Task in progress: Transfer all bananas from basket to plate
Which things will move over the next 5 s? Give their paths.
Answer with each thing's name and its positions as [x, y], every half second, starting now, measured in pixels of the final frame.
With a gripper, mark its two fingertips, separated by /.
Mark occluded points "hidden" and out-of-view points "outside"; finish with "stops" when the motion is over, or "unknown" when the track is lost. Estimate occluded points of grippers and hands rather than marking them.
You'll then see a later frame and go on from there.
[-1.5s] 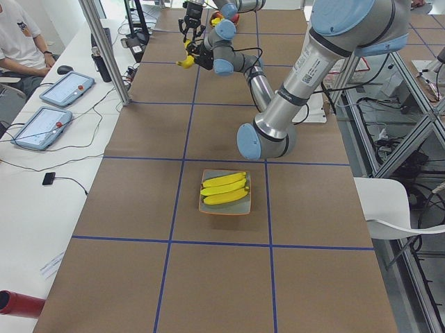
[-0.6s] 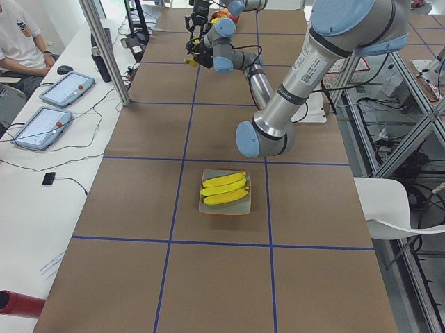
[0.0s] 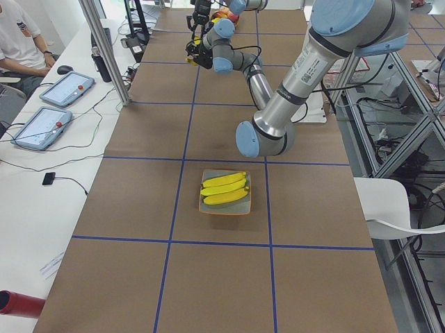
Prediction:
yellow banana: [195, 53] [195, 53] [195, 53] [199, 61] [207, 77] [215, 93] [220, 102] hidden hidden [211, 196] [214, 197]
robot's left gripper: [203, 63]/[188, 54] [200, 62]/[191, 57] [199, 62]/[192, 58] [201, 65]/[195, 60] [214, 83]/[208, 77] [221, 109]/[218, 101] [215, 139]/[213, 130] [204, 177]/[203, 167] [207, 198]/[208, 187] [211, 203]/[212, 193] [214, 206]/[215, 195]

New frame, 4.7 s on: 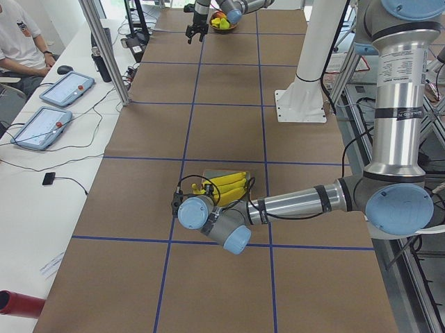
yellow banana: [211, 196] [217, 197] [223, 199] [228, 200] hidden hidden hidden hidden hidden hidden [229, 203]
robot's left gripper: [211, 206]/[212, 195] [218, 205]/[219, 195] [221, 206]/[223, 196] [221, 205]/[223, 195] [222, 204]/[224, 194] [219, 207]/[224, 189] [215, 200]/[221, 180] [202, 204]/[209, 183] [182, 214]/[189, 190] [170, 216]/[177, 193] [163, 213]/[172, 192]
robot's right gripper: [190, 44]/[200, 42] [190, 44]/[200, 42] [190, 44]/[200, 42] [190, 44]/[200, 42] [190, 44]/[200, 42] [190, 43]/[200, 41] [190, 43]/[200, 41] [190, 41]/[200, 39] [191, 32]/[199, 27] [197, 23]/[200, 15] [203, 12]/[203, 5]

